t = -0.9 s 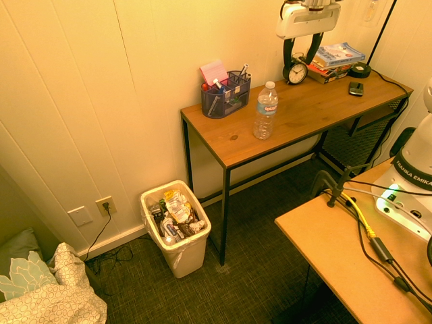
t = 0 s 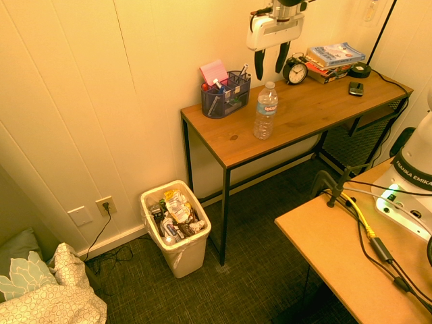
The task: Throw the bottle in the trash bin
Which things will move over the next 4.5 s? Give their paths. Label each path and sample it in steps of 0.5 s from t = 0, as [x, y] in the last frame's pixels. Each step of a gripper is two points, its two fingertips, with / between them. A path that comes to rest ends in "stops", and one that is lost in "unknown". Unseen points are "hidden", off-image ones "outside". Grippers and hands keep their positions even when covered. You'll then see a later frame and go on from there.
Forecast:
clear plastic water bottle: [266, 112] [266, 112] [266, 112] [266, 112] [263, 112] [235, 116] [207, 119] [189, 146] [183, 182] [177, 219]
robot gripper: [260, 80]/[277, 74] [257, 93]/[274, 86] [259, 103]/[276, 95] [261, 103]/[275, 95] [259, 102]/[269, 96] [230, 105]/[239, 99] [201, 108]/[209, 102] [181, 133]/[188, 126] [173, 129]/[183, 123] [165, 123]/[180, 117]

